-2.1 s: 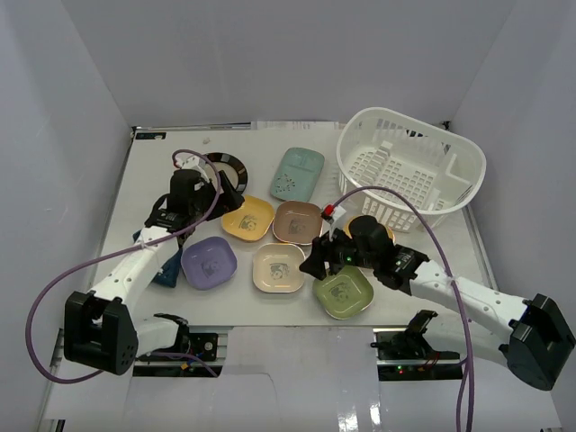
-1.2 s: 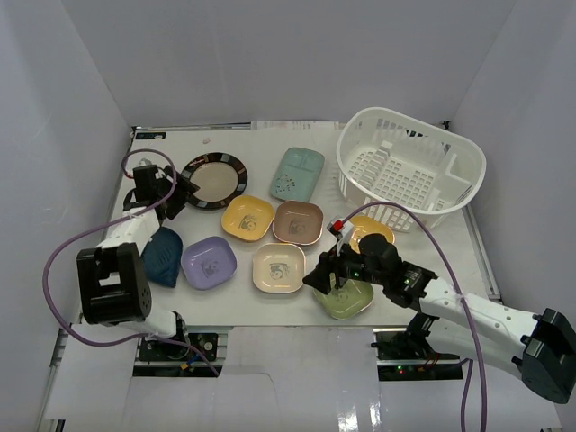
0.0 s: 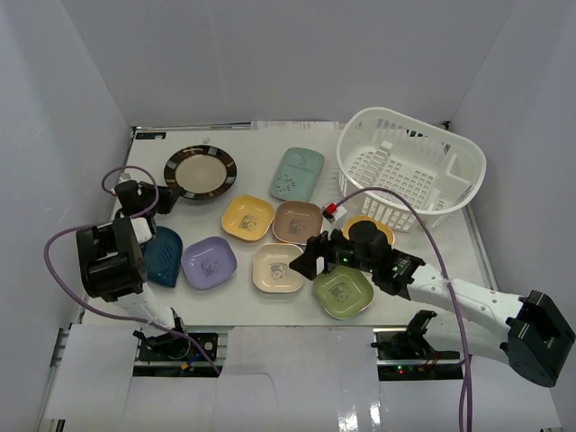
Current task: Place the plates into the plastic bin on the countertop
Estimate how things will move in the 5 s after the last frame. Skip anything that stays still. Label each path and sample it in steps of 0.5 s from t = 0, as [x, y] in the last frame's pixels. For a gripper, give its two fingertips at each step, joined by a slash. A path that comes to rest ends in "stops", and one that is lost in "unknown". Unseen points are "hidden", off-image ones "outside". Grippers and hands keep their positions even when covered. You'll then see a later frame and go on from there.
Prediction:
round plate with dark striped rim: [201, 172] [237, 179] [268, 206] [323, 184] [395, 157] [399, 179] [399, 185] stops
yellow square plate: [366, 240] [366, 240] [366, 240] [366, 240] [366, 240] [366, 241] [364, 242] [364, 242] [364, 242] [372, 227] [398, 159]
cream square plate: [279, 268] [279, 268] [279, 268] [279, 268] [279, 268] [279, 268] [279, 268] [280, 265] [282, 262] [283, 245] [288, 240]
robot's left gripper: [181, 187]/[181, 187] [208, 194]/[208, 194] [234, 212]/[234, 212] [232, 203]/[238, 199] [249, 229]/[264, 228] [245, 253]/[265, 252] [247, 265]/[268, 266] [255, 271]/[264, 271] [258, 263]/[258, 263] [256, 245]/[256, 245] [263, 241]/[263, 241]
robot's right gripper: [289, 264]/[306, 251] [280, 203]/[299, 197] [296, 196]/[302, 196] [340, 177]/[340, 178] [423, 163]/[424, 164] [420, 175]/[435, 190] [420, 161]/[442, 177] [347, 238]/[358, 237] [337, 254]/[356, 250] [336, 244]/[336, 244] [356, 151]/[356, 151]

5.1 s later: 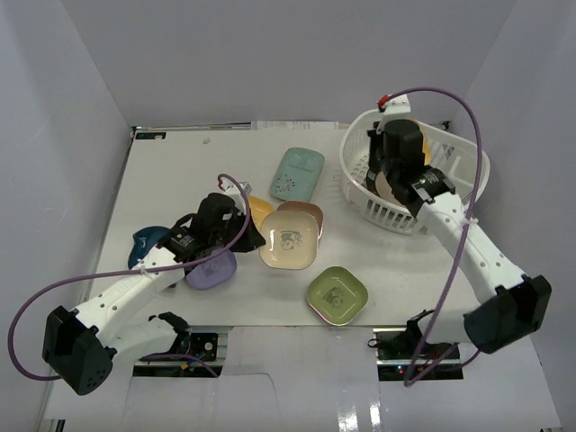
yellow square plate: [402, 148] [405, 181] [407, 184] [411, 183] [410, 183] stops
cream square plate: [289, 239] [313, 208] [354, 179] [395, 168] [399, 175] [396, 165] [406, 167] [409, 175] [409, 182] stops
green square plate: [337, 295] [337, 295] [337, 295] [337, 295] [337, 295] [337, 295] [337, 295] [337, 295] [336, 293] [325, 290] [305, 294]
robot's left gripper: [265, 241]/[265, 241] [286, 210]/[286, 210] [328, 175]/[328, 175] [375, 169]/[375, 169] [370, 174]/[370, 174] [367, 169]/[367, 169] [294, 232]/[315, 236] [301, 274]/[321, 281] [309, 279]/[314, 281] [297, 288]/[297, 288] [279, 291]/[279, 291]
robot's right gripper: [373, 145]/[373, 145] [378, 170]/[388, 170] [403, 129]/[406, 130] [409, 137]/[413, 138] [414, 157]/[439, 163] [417, 174]/[418, 174] [426, 178]/[426, 178] [427, 184]/[435, 190] [397, 162]/[417, 169] [325, 231]/[342, 230] [319, 234]/[330, 236]

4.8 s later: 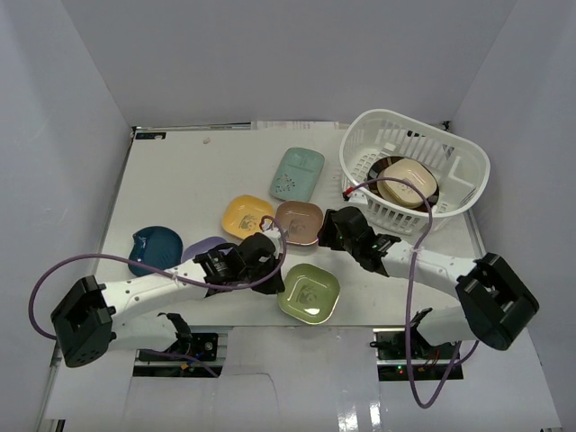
brown square plate: [299, 223] [301, 228] [341, 177] [413, 174] [409, 180] stops
green square plate: [309, 293] [296, 295] [306, 275] [333, 239] [354, 208] [362, 193] [402, 166] [410, 176] stops
yellow square plate: [248, 218] [248, 218] [248, 218] [248, 218] [248, 218] [248, 218] [248, 218] [245, 217] [241, 223] [254, 230] [283, 240]
purple square plate: [209, 263] [209, 263] [209, 263] [209, 263] [209, 263] [209, 263] [209, 263] [209, 263] [208, 269] [207, 277] [207, 277]
robot's left gripper: [284, 288]/[284, 288] [270, 291]/[270, 291] [278, 274]/[278, 274] [304, 237]/[304, 237] [325, 204]/[325, 204] [332, 187]/[332, 187] [256, 213]/[274, 216] [248, 229]/[264, 233] [259, 233]/[259, 233] [280, 234]/[280, 234] [294, 262]/[294, 262]
robot's right gripper: [319, 234]/[334, 235] [324, 231]/[325, 231] [371, 180]/[371, 180] [430, 186]/[434, 189] [406, 167]/[427, 174] [379, 196]/[380, 196] [417, 173]/[417, 173] [419, 176]/[433, 188] [380, 171]/[397, 177] [331, 204]/[348, 204] [306, 217]/[323, 212]

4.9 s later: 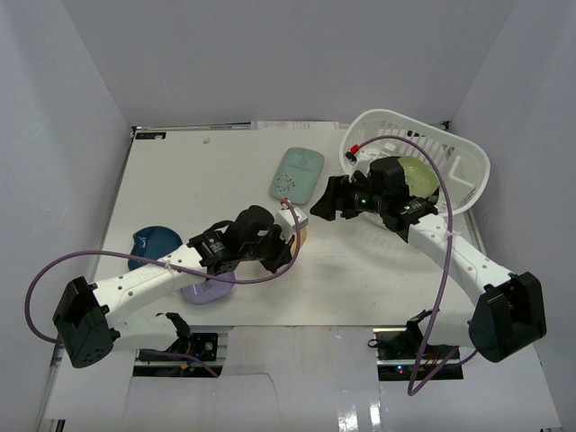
yellow square plate: [282, 239] [286, 245] [298, 228] [408, 150] [411, 168] [412, 177] stops
purple square plate: [207, 277] [207, 277] [207, 277] [207, 277] [207, 277] [208, 278] [211, 280] [250, 239] [360, 165] [418, 174] [413, 175]
robot's left gripper: [292, 259]/[292, 259] [297, 268]/[297, 268] [282, 241]/[302, 265] [259, 223]/[287, 242] [257, 229]/[285, 246] [217, 211]/[250, 216] [188, 206]/[222, 203] [189, 206]/[224, 203] [209, 208]/[243, 210] [215, 211]/[248, 214] [203, 205]/[236, 204]
robot's right gripper: [310, 211]/[328, 206] [296, 240]/[311, 235] [315, 225]/[315, 225] [432, 165]/[432, 165] [426, 172]/[443, 189] [309, 209]/[328, 207] [222, 266]/[241, 258] [247, 263]/[247, 263] [422, 158]/[422, 158] [422, 176]/[438, 189] [286, 213]/[303, 211]

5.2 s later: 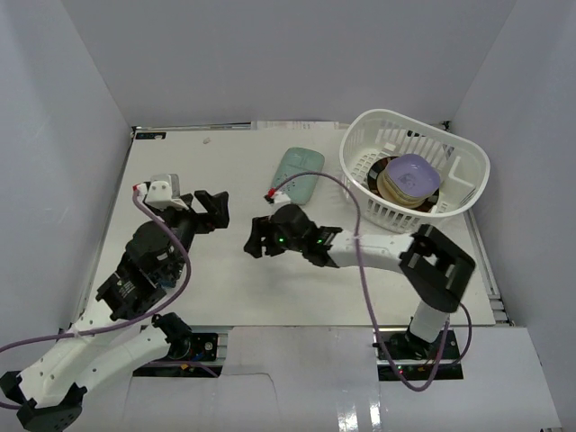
dark blue shell-shaped plate: [156, 257] [175, 253] [205, 247] [235, 241] [339, 173] [409, 173] [413, 174] stops
mint rectangular divided plate: [297, 175] [297, 175] [297, 175] [297, 175] [297, 175] [297, 175] [298, 174] [300, 172] [277, 208] [281, 215] [309, 193]
robot's left gripper: [192, 193]/[226, 191] [176, 194]/[209, 190] [179, 192]/[212, 189] [182, 192]/[214, 189] [230, 202]/[259, 202] [252, 216]/[278, 210] [260, 189]/[281, 183] [282, 177]/[282, 177] [259, 214]/[259, 214] [257, 225]/[258, 225] [258, 205]/[273, 204]
robot's right gripper: [245, 246]/[261, 242] [173, 256]/[186, 255] [183, 258]/[183, 258] [258, 236]/[258, 236] [423, 162]/[423, 162] [421, 170]/[436, 186] [401, 146]/[419, 157] [340, 188]/[356, 190] [307, 222]/[326, 220] [294, 231]/[299, 231] [328, 198]/[328, 198]

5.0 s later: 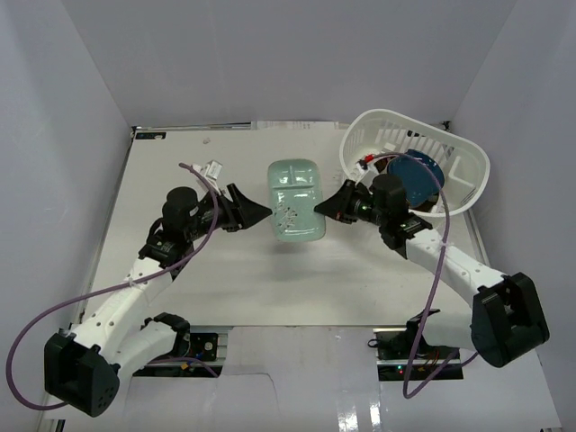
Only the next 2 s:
mint rectangular divided plate: [296, 200] [397, 152] [410, 174] stops
robot's left gripper: [258, 212]/[271, 210] [255, 199]/[274, 202] [243, 214]/[266, 217] [240, 188]/[263, 193] [217, 182]/[240, 192]
robot's right gripper: [316, 206]/[316, 206] [430, 167]/[430, 167] [426, 169]/[436, 187] [422, 138]/[439, 152] [370, 216]/[385, 207]

